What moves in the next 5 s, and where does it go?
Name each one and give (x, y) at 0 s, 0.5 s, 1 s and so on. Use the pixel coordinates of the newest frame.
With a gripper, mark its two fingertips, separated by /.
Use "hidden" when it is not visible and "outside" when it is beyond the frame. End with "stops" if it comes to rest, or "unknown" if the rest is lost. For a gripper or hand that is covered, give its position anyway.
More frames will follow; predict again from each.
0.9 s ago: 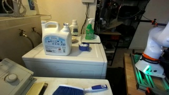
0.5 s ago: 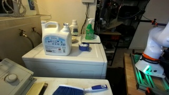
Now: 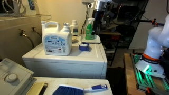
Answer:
crumpled white cloth: (84, 45) (84, 45) (84, 45) (84, 45) (84, 45) (84, 46) (83, 45) (80, 39) (75, 33) (72, 32) hidden
gripper: (93, 32)/(93, 35) (92, 41)/(91, 44) (89, 41)/(88, 45) (85, 42)/(83, 46) (84, 43)/(82, 46) (84, 47)/(83, 49) (83, 48)/(83, 48) (81, 38)/(81, 38) (79, 31)/(79, 31) (72, 32)/(71, 33) (71, 37)/(70, 37)

